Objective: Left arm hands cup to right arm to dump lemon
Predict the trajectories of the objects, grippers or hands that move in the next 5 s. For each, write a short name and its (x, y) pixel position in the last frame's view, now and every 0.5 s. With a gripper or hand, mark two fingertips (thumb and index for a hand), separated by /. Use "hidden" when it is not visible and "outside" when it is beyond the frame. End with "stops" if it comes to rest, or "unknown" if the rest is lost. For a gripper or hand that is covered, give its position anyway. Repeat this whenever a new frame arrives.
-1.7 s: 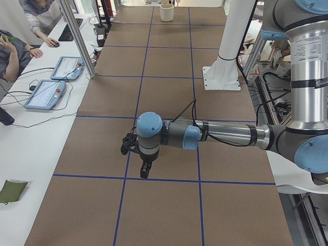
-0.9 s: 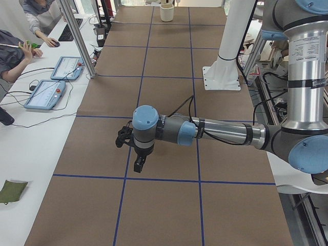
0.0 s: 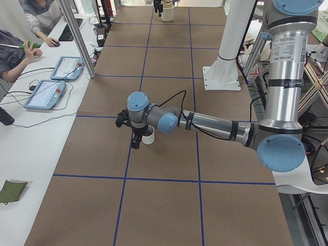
white cup: (148, 136) (148, 136) (148, 136) (148, 135) (146, 127) (139, 110) (127, 80) (128, 69) (129, 58) (135, 51) (143, 47)
robot's left gripper: (137, 147)/(144, 133) (140, 142)/(144, 130) (141, 141)/(144, 133) (143, 140)/(145, 134) (144, 134)/(144, 134) (138, 113)/(138, 113) (129, 84)/(129, 83) (131, 67)/(131, 67) (132, 60)/(131, 59) (142, 52)/(142, 52) (151, 48)/(151, 48)
robot's right gripper: (160, 17)/(157, 13) (160, 19)/(156, 15) (160, 19)/(156, 15) (160, 19)/(156, 15) (159, 19)/(154, 15) (152, 19)/(146, 16) (149, 26)/(142, 22) (148, 33)/(140, 28) (154, 43)/(146, 36) (158, 47)/(150, 39) (158, 47)/(150, 39)

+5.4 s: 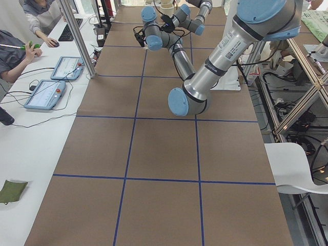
white cup: (150, 44) (152, 41) (153, 40) (153, 40) hidden (147, 27) (151, 21) (159, 11) (163, 5) (166, 4) (167, 2)
robot's left gripper: (155, 47)/(155, 46) (158, 43)/(158, 43) (159, 42)/(158, 42) (161, 44)/(157, 37) (153, 58)/(148, 46) (143, 90)/(143, 77) (137, 117)/(142, 105) stops
robot's right gripper: (158, 47)/(150, 39) (158, 47)/(150, 39) (158, 47)/(150, 39) (157, 48)/(150, 41) (155, 49)/(149, 42) (152, 41)/(147, 36) (154, 26)/(150, 22) (162, 17)/(159, 13) (169, 12)/(166, 11) (172, 5)/(171, 8) outside/(169, 6)

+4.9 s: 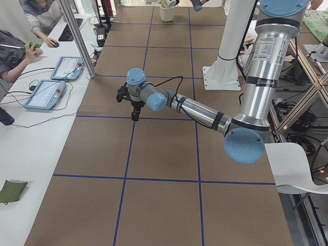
white cup: (168, 3) (167, 2) (167, 2) (167, 2) (167, 2) (166, 1) (165, 2) (163, 5) (161, 8) (153, 12) (139, 19)
robot's left gripper: (137, 120)/(142, 107) (137, 119)/(142, 107) (137, 119)/(142, 106) (137, 118)/(142, 105) (137, 117)/(142, 105) (137, 117)/(142, 104) (137, 118)/(142, 105) (138, 119)/(143, 107) (138, 120)/(143, 108) (139, 120)/(143, 107) (137, 113)/(141, 100)
robot's right gripper: (170, 0)/(170, 6) outside/(169, 3) outside outside outside outside outside/(167, 5) (167, 8)/(165, 10) (166, 13)/(163, 12) (158, 17)/(154, 16) (145, 25)/(141, 23)

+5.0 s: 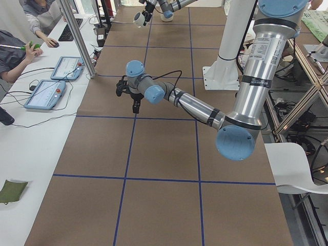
white cup: (139, 19) (135, 30) hidden hidden hidden hidden hidden hidden hidden hidden hidden
hand of grey-sleeved person: (50, 46)/(56, 45) (50, 46)/(56, 45) outside outside outside (46, 17)/(50, 15) (48, 33)/(53, 31) (49, 47)/(55, 46) (49, 47)/(55, 46) (49, 47)/(55, 46) (49, 42)/(54, 41)
robot's left gripper: (137, 113)/(141, 100) (139, 95)/(139, 82) (140, 80)/(138, 68) (139, 71)/(134, 60) (135, 67)/(130, 56) (136, 65)/(130, 54) (139, 60)/(136, 53) (142, 59)/(139, 53) (142, 59)/(140, 54) stops
robot's right gripper: (145, 25)/(141, 23) (138, 36)/(135, 33) (137, 48)/(133, 42) (137, 56)/(133, 48) (138, 60)/(134, 52) (140, 62)/(136, 54) stops

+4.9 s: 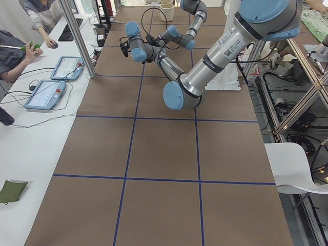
white cup: hidden hidden hidden hidden hidden hidden hidden hidden hidden (132, 72) (137, 102)
hand of dark-shirted person on the right: (34, 55)/(40, 55) (34, 55)/(40, 55) (34, 55)/(40, 55) (34, 55)/(40, 55) (34, 55)/(40, 55) (34, 55)/(40, 55) (34, 55)/(40, 55) (34, 55)/(40, 55) (34, 55)/(40, 55) (32, 53)/(38, 54) (19, 44)/(21, 42)
hand of grey-sleeved person: (49, 47)/(55, 46) (47, 31)/(51, 30) (47, 33)/(50, 32) (47, 36)/(50, 35) outside outside (45, 36)/(49, 35) (45, 37)/(49, 36) outside outside outside
robot's left gripper: (142, 59)/(140, 55) (142, 60)/(141, 57) (142, 59)/(141, 58) (142, 59)/(142, 58) (142, 59)/(142, 58) (142, 59)/(142, 58) (142, 59)/(142, 59) (141, 62)/(141, 62) (136, 67)/(136, 67) (136, 78)/(135, 77) (138, 102)/(138, 102)
robot's right gripper: (142, 63)/(138, 55) (143, 63)/(138, 55) (143, 63)/(138, 55) (144, 63)/(139, 54) (145, 62)/(141, 53) (149, 58)/(144, 49) (152, 51)/(147, 43) (150, 47)/(145, 40) (147, 35)/(144, 29) (149, 25)/(147, 19) (151, 16)/(150, 10)

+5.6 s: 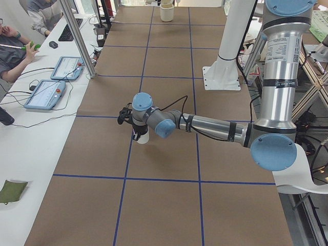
white cup: (142, 135) (141, 142) (141, 148) (142, 149) (143, 150) (143, 150) hidden hidden hidden hidden hidden
black computer mouse: (53, 45) (53, 45) (53, 45) (53, 45) (53, 45) (56, 45) (64, 45) (71, 46) stops
hand of dark-shirted person on the right: (3, 33)/(2, 28) (3, 33)/(1, 29) (3, 33)/(1, 28) (4, 30)/(2, 25) (26, 36)/(28, 33) (49, 44)/(56, 42) (55, 43)/(61, 41) (60, 43)/(66, 40) (53, 45)/(59, 44) (44, 48)/(50, 48) (35, 51)/(40, 52)
robot's left gripper: (138, 137)/(139, 137) (137, 148)/(137, 147) (138, 149)/(138, 148) (139, 152)/(142, 144) (135, 159)/(142, 145) (138, 176)/(146, 159) (142, 182)/(149, 165) (139, 180)/(147, 163) (140, 181)/(148, 164) (141, 180)/(149, 162) (143, 179)/(150, 162)
robot's right gripper: (159, 6)/(157, 1) (163, 4)/outside (163, 4)/outside (163, 4)/outside (163, 4)/outside (164, 5)/(162, 0) (163, 5)/(161, 1) (162, 5)/(161, 0) (166, 4)/outside stops

